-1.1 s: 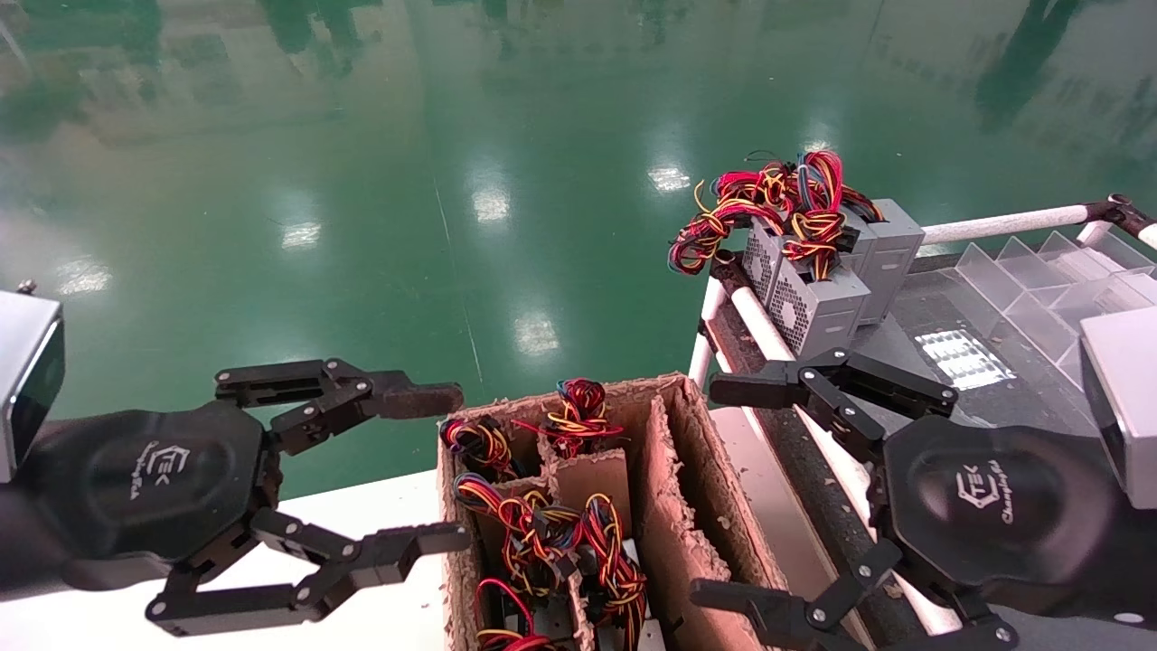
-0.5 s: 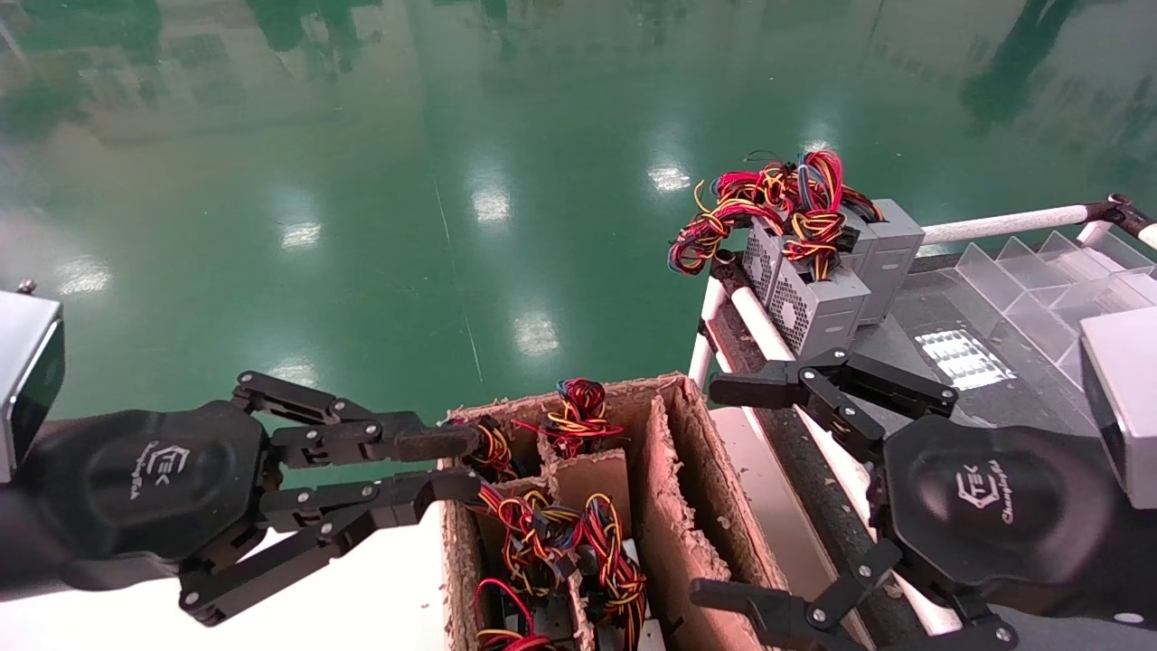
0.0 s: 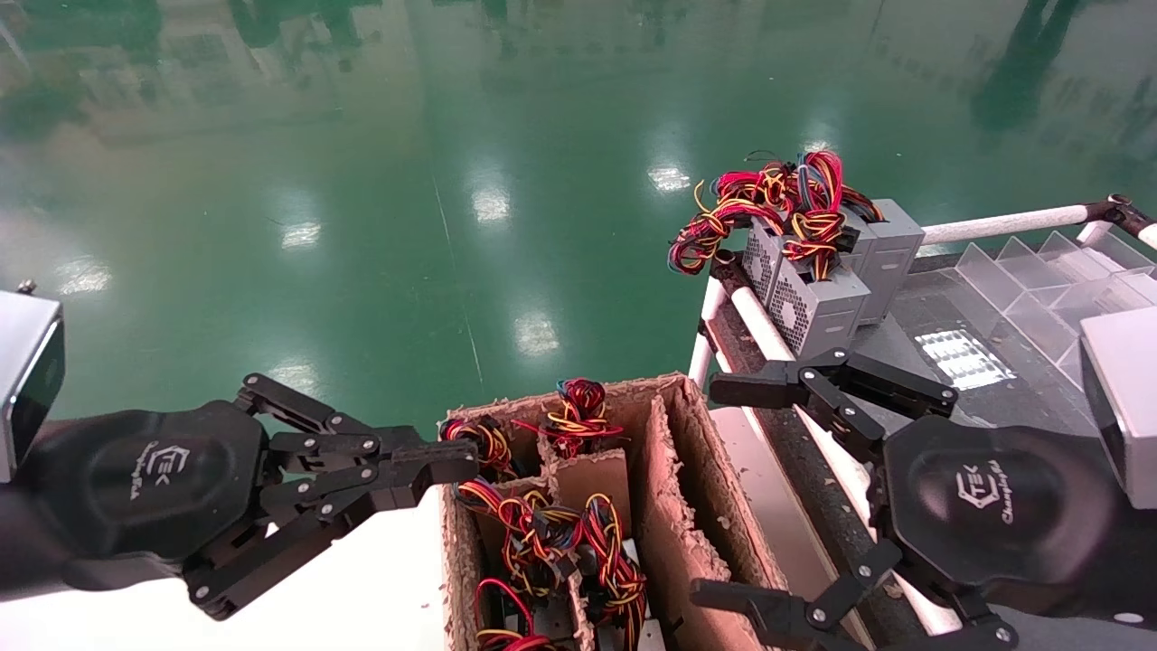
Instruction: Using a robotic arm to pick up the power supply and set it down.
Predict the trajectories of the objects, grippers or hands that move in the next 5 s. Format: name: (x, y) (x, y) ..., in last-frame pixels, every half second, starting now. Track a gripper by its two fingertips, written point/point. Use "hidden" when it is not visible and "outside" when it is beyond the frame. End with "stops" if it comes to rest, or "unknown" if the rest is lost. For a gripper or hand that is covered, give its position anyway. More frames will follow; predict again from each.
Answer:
grey power supply with coloured cables: (620, 615) (620, 615) (620, 615) (620, 615) (620, 615) (620, 615) (624, 616) (650, 599) (710, 511) (786, 384) (940, 342)
robot's left gripper: (478, 469)/(478, 455) (478, 474)/(478, 451) (471, 508)/(471, 422) (452, 553)/(454, 390) (438, 574)/(443, 378) stops
robot's right gripper: (698, 589)/(708, 426) (698, 587)/(709, 426) (688, 564)/(704, 435) (634, 601)/(653, 499) (600, 608)/(619, 516) (596, 593)/(612, 523) (590, 578)/(599, 541) (608, 529)/(612, 515) (669, 332)/(672, 325) (847, 152)/(851, 146) (1018, 119)/(1024, 114)

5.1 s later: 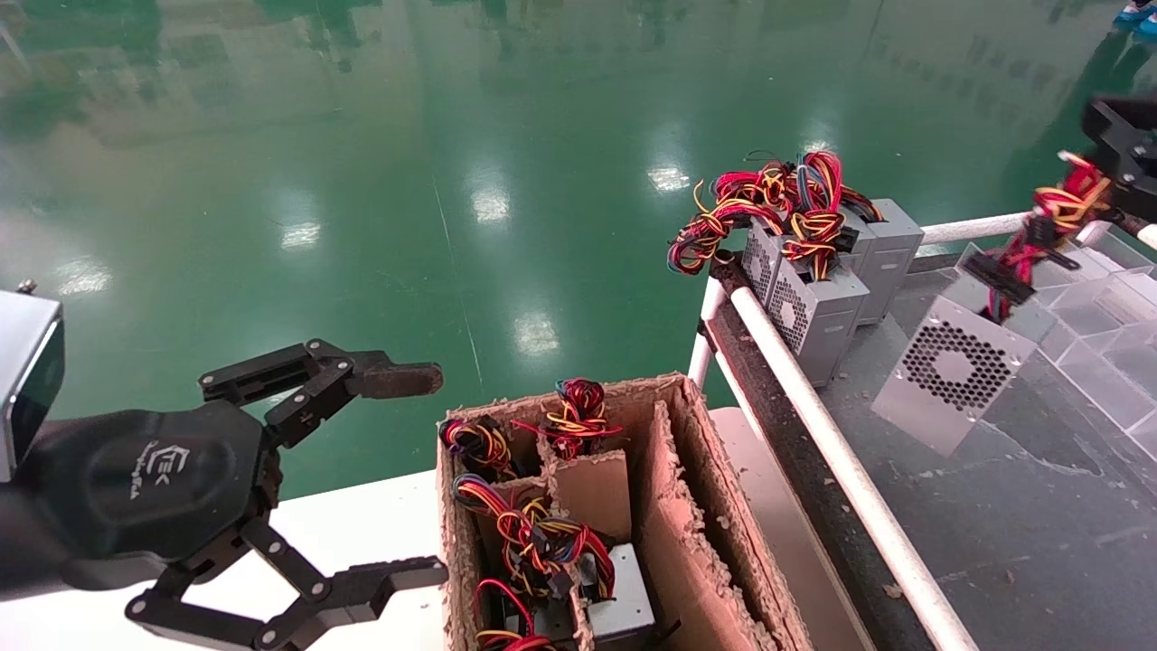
grey power supply with coloured cables: (974, 338) (936, 320) (899, 306) (879, 301) stops
robot's right gripper: (1038, 126)/(1044, 120) (1025, 135)/(1031, 131) (937, 118)/(942, 115) (891, 120)/(896, 116) (887, 123)/(896, 115) (893, 113)/(924, 88) (885, 124)/(942, 76) (873, 111)/(941, 47) (850, 146)/(913, 75) (801, 230)/(850, 149) (740, 386)/(770, 277)

